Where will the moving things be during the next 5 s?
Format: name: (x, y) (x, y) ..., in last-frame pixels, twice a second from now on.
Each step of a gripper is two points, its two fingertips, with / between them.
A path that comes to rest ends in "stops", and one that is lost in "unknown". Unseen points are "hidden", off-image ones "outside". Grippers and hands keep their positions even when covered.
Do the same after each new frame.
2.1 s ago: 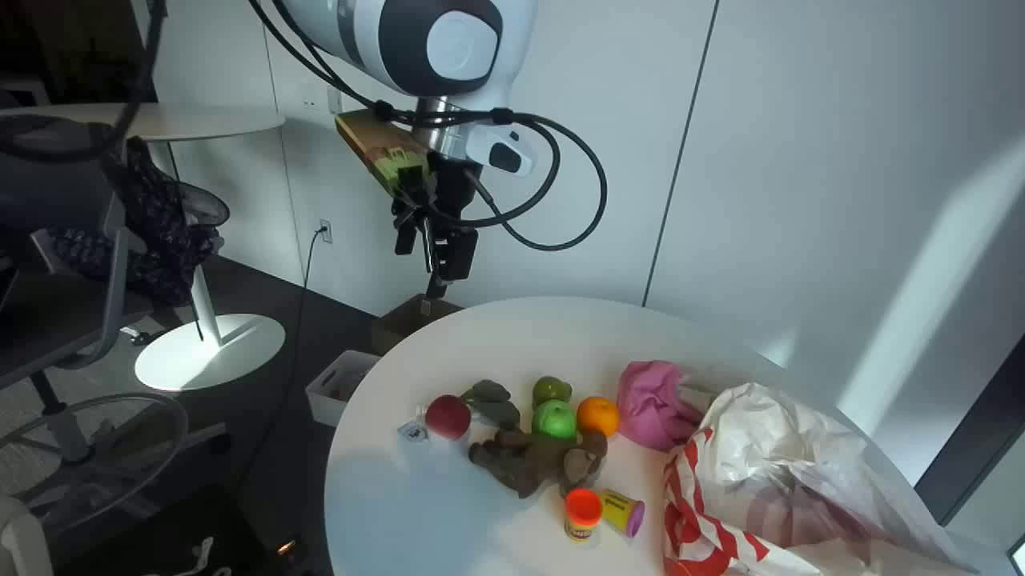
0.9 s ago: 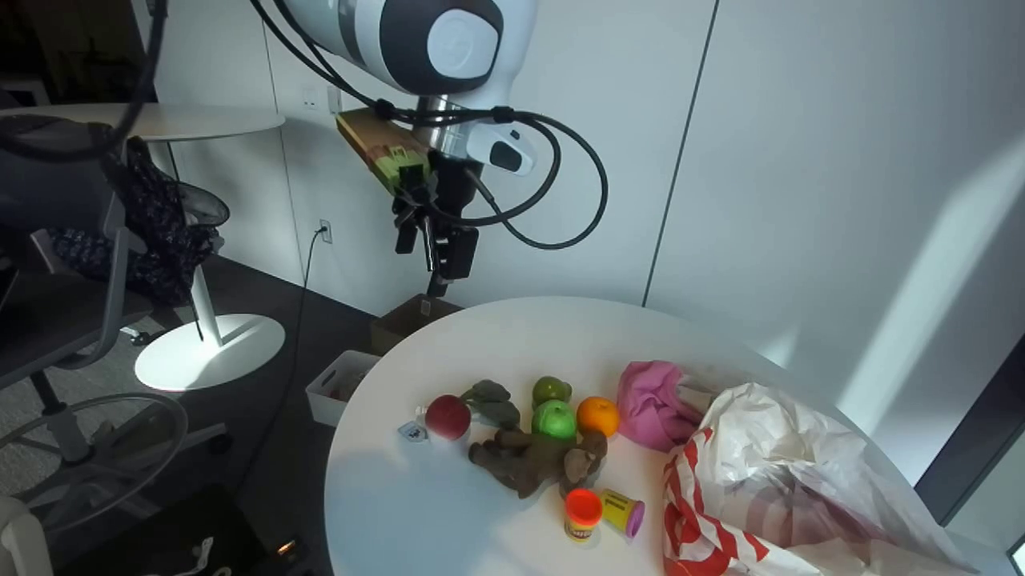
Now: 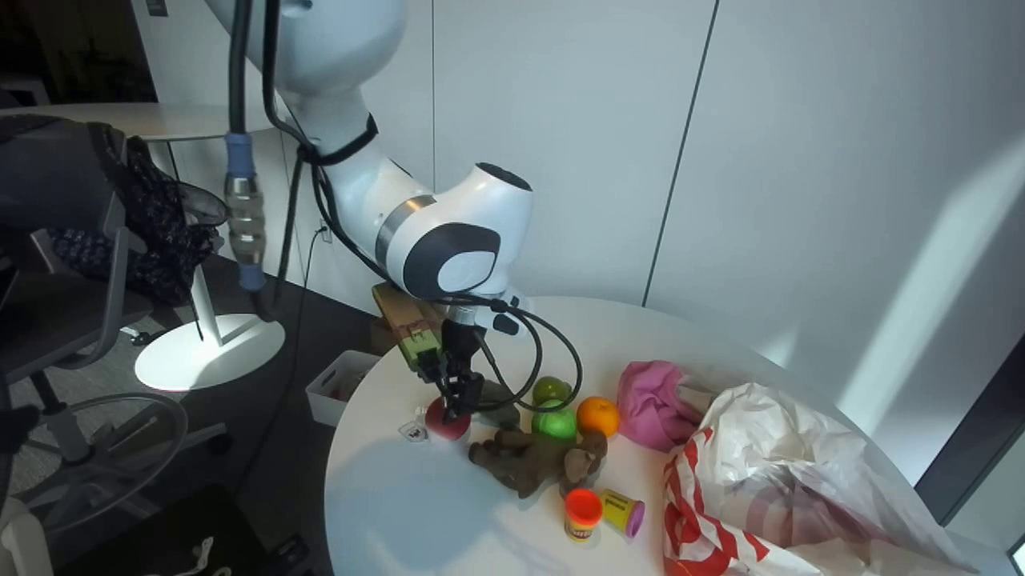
red plush radish with green leaves: (468, 411) (468, 411) (468, 411) (471, 411) (494, 402) (600, 360) (721, 333) (845, 452) (843, 484) (819, 491) (786, 498)
gripper: (449, 421)/(425, 378) (452, 423)/(428, 385) (448, 432)/(422, 397) (443, 427)/(431, 411) (457, 411)/(453, 406) (538, 333)/(533, 327) (690, 336)/(685, 329) (814, 447)/(808, 436) (777, 481)/(772, 471) (778, 488)/(773, 480) (743, 490)/(738, 482)

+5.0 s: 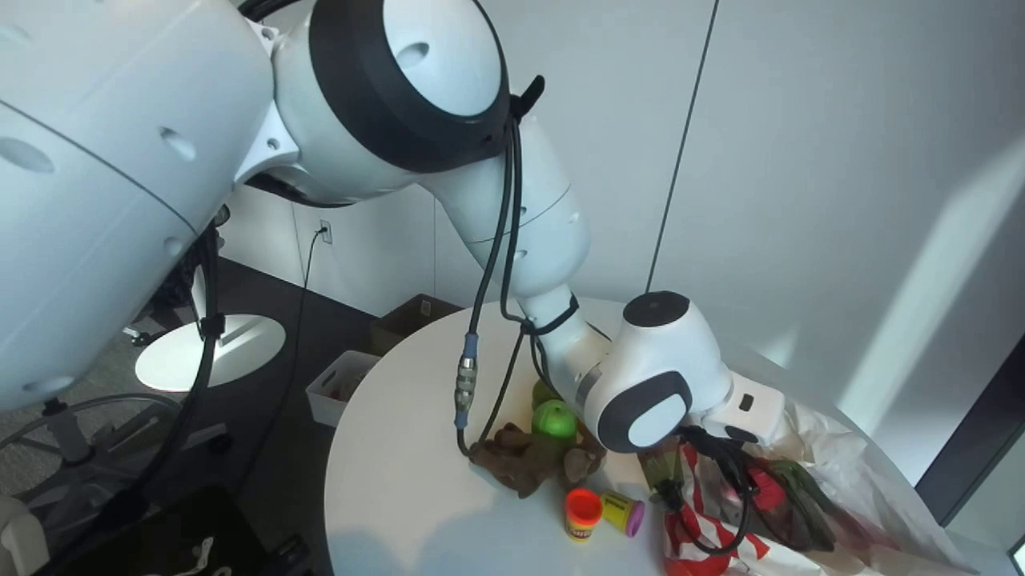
brown plush animal: (538, 459) (538, 459) (538, 459) (538, 459) (538, 459) (538, 459) (539, 462) (541, 462) (568, 452) (663, 429) (758, 407)
gripper: (743, 490)/(738, 482) (734, 517)/(716, 486) (691, 452)/(663, 407) (572, 403)/(549, 364) (558, 452)/(529, 414) (533, 481)/(503, 443) (542, 500)/(513, 463) (537, 493)/(525, 478) (526, 476)/(521, 470) (563, 416)/(559, 410) (696, 404)/(689, 398)

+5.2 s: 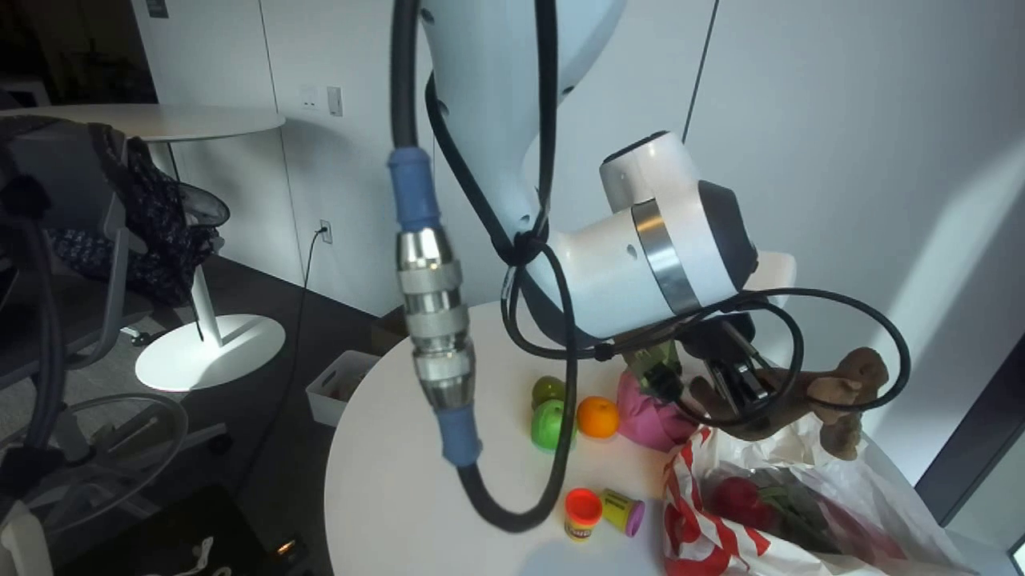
brown plush animal: (796, 398) (852, 492) (855, 510) (839, 479) (839, 517) (837, 537) (822, 544) (817, 542) (812, 541) (817, 544) (820, 547)
gripper: (758, 425)/(752, 418) (809, 509)/(803, 501) (804, 546)/(798, 537) (797, 489)/(791, 482) (775, 515)/(770, 507) (766, 530)/(755, 510) (756, 499)/(730, 450) (700, 515)/(684, 460) (727, 562)/(721, 501) outside/(749, 533) outside/(768, 539)

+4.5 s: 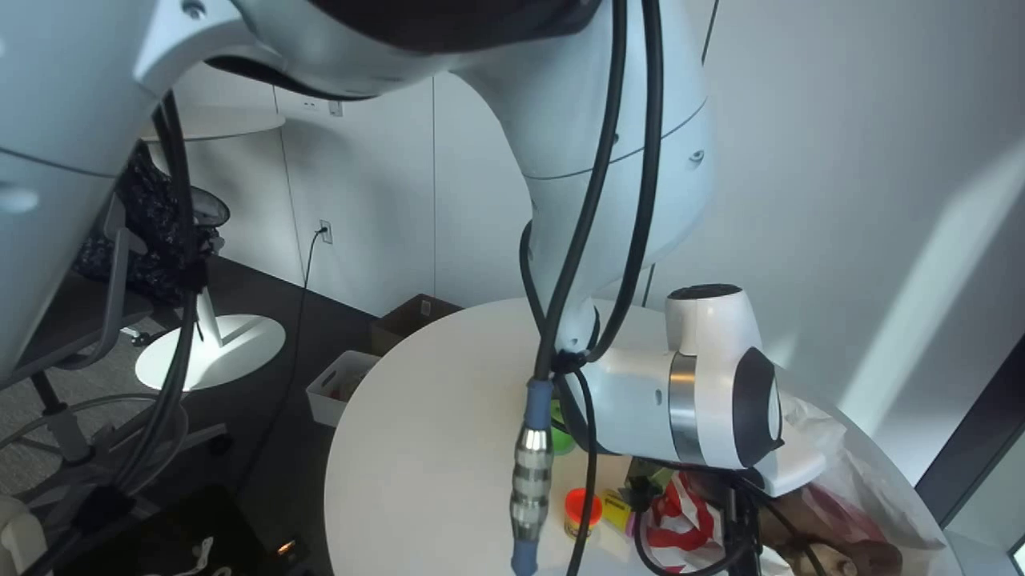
gripper: outside/(751, 535) outside/(768, 539) outside/(757, 545) outside/(755, 560) (754, 572)/(753, 566) (730, 534)/(728, 527) (706, 551)/(701, 519) outside/(734, 536) outside/(748, 548) outside/(754, 551) outside/(759, 549)

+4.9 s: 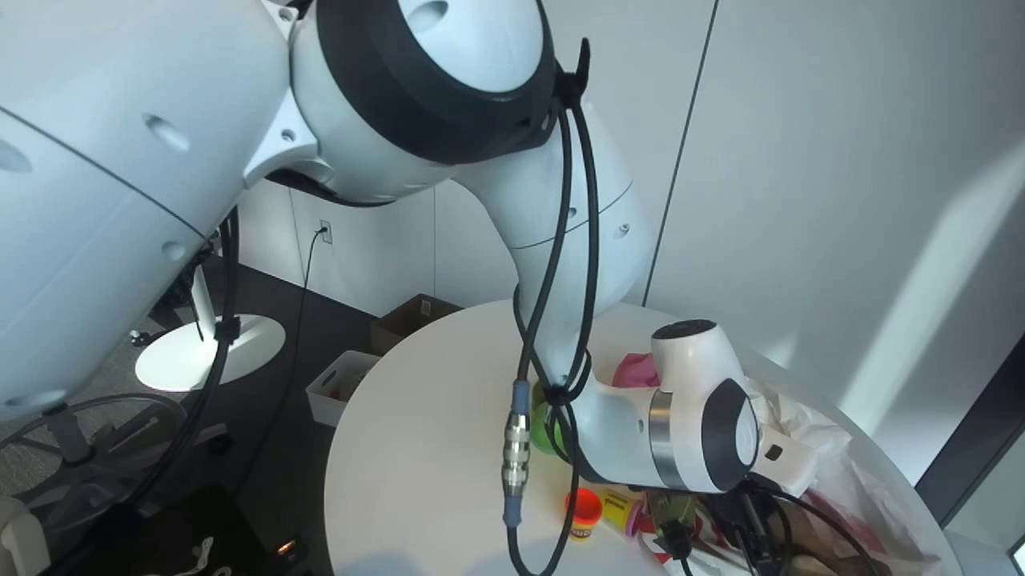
brown plush animal: (804, 550) (804, 546) (804, 547) (804, 547) (776, 548) (741, 548) (730, 544) (724, 543) (718, 537) stops
white and red plastic bag: (778, 490) (778, 490) (778, 490) (778, 490) (773, 494) (764, 501) (758, 507) stops
yellow tub with purple lid: (621, 512) (621, 512) (621, 512) (621, 512) (620, 511) (615, 502) (608, 491) (602, 486) stops
gripper: outside/(755, 549) outside/(774, 561) outside outside outside outside outside outside (729, 540)/(713, 521) (655, 454)/(640, 419) (580, 433)/(575, 391)

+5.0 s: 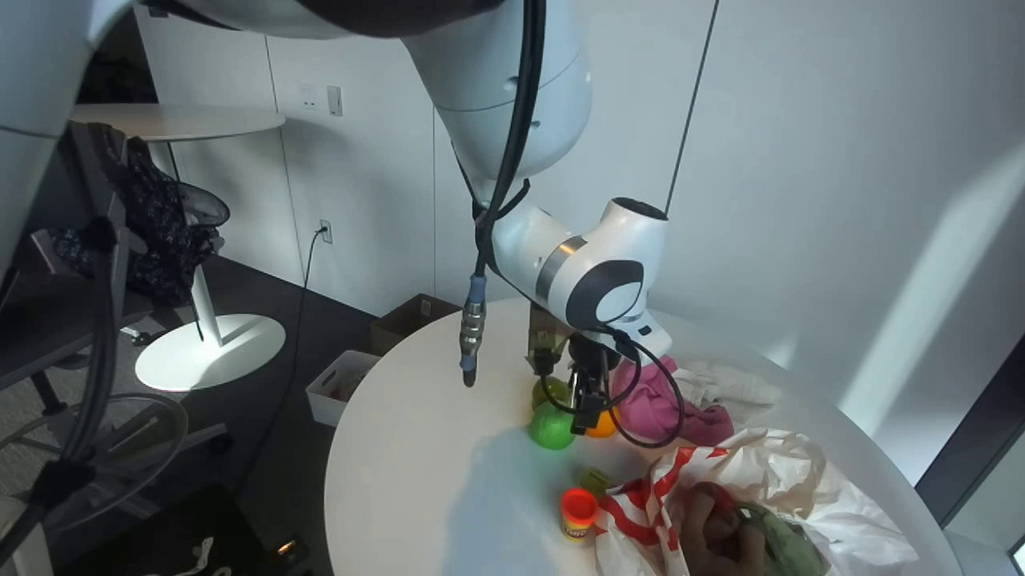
bright green apple: (554, 424) (554, 424) (556, 425) (557, 426) (581, 421) (612, 418) (713, 462) (780, 536) hidden hidden hidden
gripper: (580, 433)/(575, 391) (539, 435)/(534, 391) (540, 450)/(531, 405) (547, 452)/(535, 408) (552, 448)/(539, 412) (602, 439)/(584, 403) (698, 484)/(678, 439) (763, 562)/(741, 507) outside/(768, 544) outside/(759, 514) (698, 474)/(676, 427)

